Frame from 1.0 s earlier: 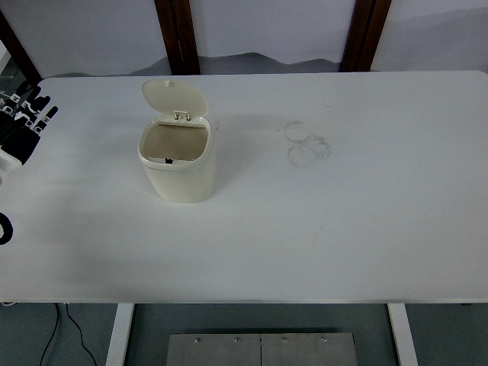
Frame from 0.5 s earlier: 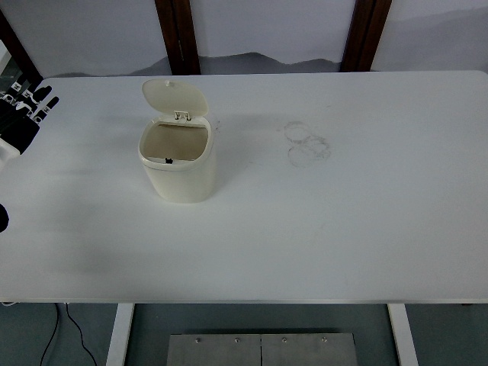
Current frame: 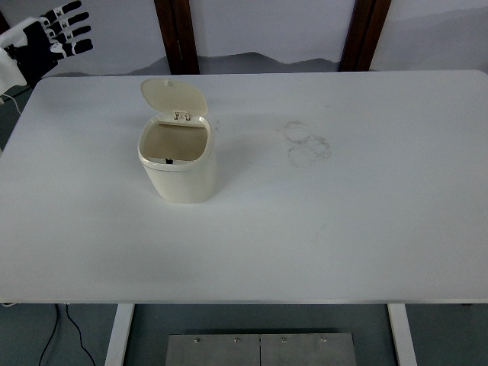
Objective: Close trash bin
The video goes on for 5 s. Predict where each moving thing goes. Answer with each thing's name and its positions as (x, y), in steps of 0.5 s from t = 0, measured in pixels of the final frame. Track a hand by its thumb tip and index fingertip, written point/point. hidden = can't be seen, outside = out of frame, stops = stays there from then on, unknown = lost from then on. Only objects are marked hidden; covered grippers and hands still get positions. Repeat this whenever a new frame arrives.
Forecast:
cream trash bin lid: (175, 98) (175, 98) (175, 98) (174, 107) (175, 138) stops
black and white robot hand: (91, 44)/(89, 28) (153, 80)/(153, 55) (166, 108)/(165, 78) (174, 134)/(175, 97) (169, 168)/(170, 135) (170, 175)/(171, 140) (171, 177)/(172, 142) (169, 146)/(167, 119) (160, 46)/(154, 54) (82, 45)/(86, 59) (58, 89)/(64, 101)

